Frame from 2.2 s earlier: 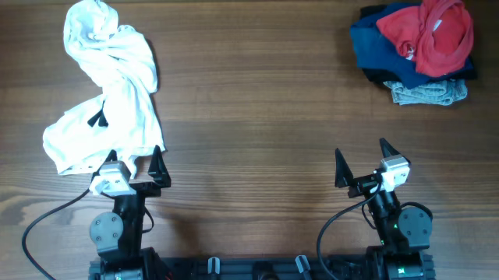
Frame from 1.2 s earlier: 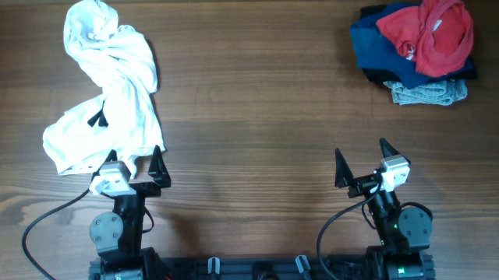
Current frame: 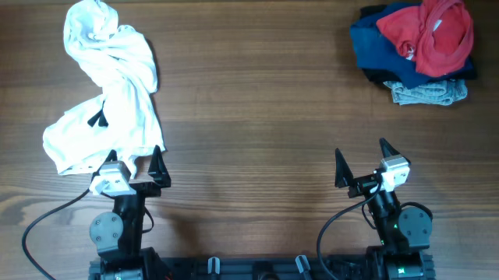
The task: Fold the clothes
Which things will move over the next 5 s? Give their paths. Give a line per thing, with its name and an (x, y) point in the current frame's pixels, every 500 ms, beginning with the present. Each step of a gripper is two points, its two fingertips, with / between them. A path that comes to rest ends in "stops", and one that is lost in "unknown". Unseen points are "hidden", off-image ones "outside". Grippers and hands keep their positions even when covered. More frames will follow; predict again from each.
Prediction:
white t-shirt with black logo: (110, 96) (110, 96) (110, 96) (110, 96) (110, 96) (110, 96) (110, 96) (119, 95) (149, 95) (180, 95) (194, 93)
robot's left gripper: (115, 151)/(156, 147) (115, 151)/(156, 147) (115, 151)/(156, 147) (111, 149)/(152, 144) (108, 127)/(147, 117) (96, 145)/(124, 123) (119, 134)/(120, 134) (162, 77)/(162, 77) (238, 55)/(238, 55) (253, 45)/(253, 45) (248, 9)/(248, 9)
robot's right gripper: (339, 150)/(379, 139) (339, 150)/(379, 139) (339, 150)/(379, 139) (341, 142)/(383, 130) (315, 85)/(347, 75) (306, 82)/(333, 76) (307, 82)/(332, 76) (311, 79)/(331, 74) (347, 72)/(367, 76) (352, 80)/(372, 85) (267, 93)/(285, 83)

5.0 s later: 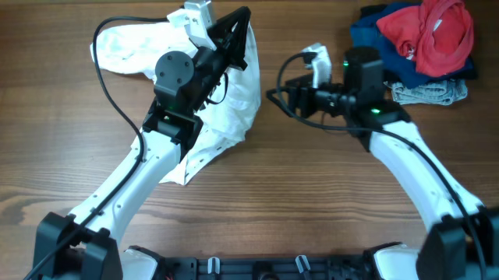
white t-shirt with black logo: (194, 93) (192, 94) (189, 95) (190, 100) (193, 107) (193, 107) (193, 107) (193, 107) (193, 109) (193, 111) (193, 114)
robot's left gripper: (248, 9)/(248, 9) (243, 17)/(243, 17) (241, 31)/(241, 31) (257, 48)/(257, 48) (188, 43)/(191, 43) (155, 58)/(180, 57) (117, 59)/(144, 53) (125, 80)/(137, 71) (134, 75)/(135, 74) (111, 42)/(111, 42) (119, 42)/(119, 42)
robot's right gripper: (267, 93)/(285, 83) (249, 91)/(259, 75) (241, 87)/(249, 71) (248, 68)/(248, 67) (328, 65)/(329, 65) (291, 87)/(313, 79) (276, 96)/(301, 86) (277, 97)/(302, 88) (277, 96)/(302, 87) (277, 96)/(302, 89) (275, 99)/(299, 91)

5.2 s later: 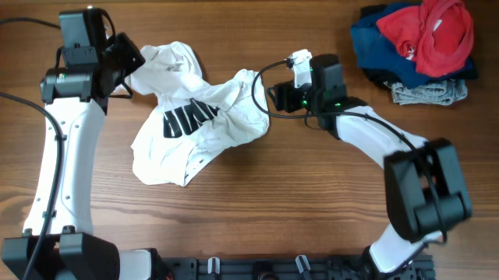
white t-shirt with black logo: (193, 115) (193, 116) (193, 116) (195, 110) (195, 103) (193, 95) (194, 70) (218, 38) (220, 34) (216, 80) (206, 81)
robot's left gripper: (128, 54)/(128, 54) (140, 103)/(140, 103) (141, 106)/(141, 106) (124, 87)/(124, 87) (61, 36)/(61, 36) (15, 51)/(15, 51) outside outside outside outside outside
robot's right gripper: (267, 89)/(290, 81) (241, 81)/(263, 72) (244, 79)/(260, 74) (257, 85)/(258, 85) (323, 33)/(323, 33) (357, 19)/(358, 19) outside outside outside (464, 15)/(466, 15) outside

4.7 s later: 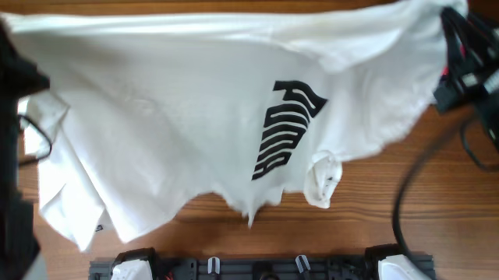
white t-shirt with black logo: (215, 105) (213, 65) (275, 15) (223, 51) (210, 68) (206, 80) (205, 92) (204, 101) stops
robot's left gripper: outside outside outside (110, 66)/(110, 66) (109, 106)/(109, 106) (120, 150)/(122, 149) (122, 151)/(127, 148) (127, 162)/(135, 155) (92, 170)/(111, 144) (120, 162)/(120, 162) (128, 153)/(128, 153)
robot's right gripper: outside outside outside (336, 19)/(336, 18) (332, 69)/(332, 69) (312, 117)/(312, 117) (307, 158)/(325, 159) (297, 133)/(326, 133) (290, 123)/(317, 123) stops

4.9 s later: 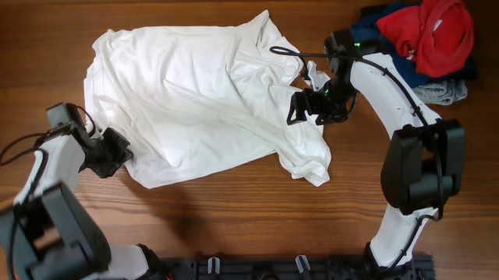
robot's left gripper: (132, 154)/(132, 154) (100, 162)/(111, 147) (122, 172)/(132, 158) (126, 173)/(138, 156) (135, 162)/(139, 156) (106, 162)/(106, 162) (74, 176)/(78, 170) (66, 179)/(84, 151) (104, 96)/(130, 84) (139, 97)/(164, 88) (137, 102)/(162, 93)
robot's right gripper: (289, 122)/(316, 123) (289, 122)/(316, 122) (289, 120)/(315, 120) (289, 121)/(316, 121) (289, 122)/(316, 122) (289, 122)/(316, 122) (289, 121)/(315, 120) (291, 122)/(319, 120) (285, 34)/(316, 23) (289, 54)/(302, 51) (282, 61)/(296, 59)

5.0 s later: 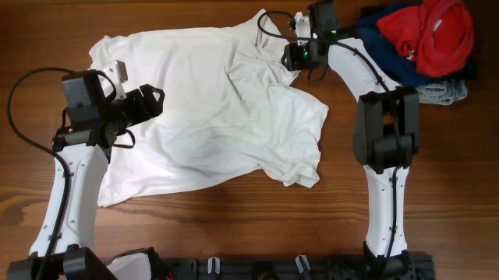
white t-shirt with black logo: (199, 109) (208, 104) (218, 99) (224, 96) stops
robot's left gripper: (137, 102)/(162, 93) (137, 103)/(163, 94) (138, 103)/(163, 94) (134, 104)/(162, 94) (120, 140)/(148, 122) (108, 179)/(136, 151) (111, 196)/(134, 164) (116, 196)/(131, 169) (121, 178)/(122, 177) stops
robot's right gripper: (282, 61)/(296, 59) (288, 50)/(288, 50) (329, 13)/(329, 13) (320, 27)/(354, 30) (297, 100)/(334, 103) (296, 151)/(333, 159) (288, 163)/(322, 172) (285, 161)/(320, 168) (287, 164)/(321, 170) (288, 170)/(322, 179) (306, 177)/(306, 177)

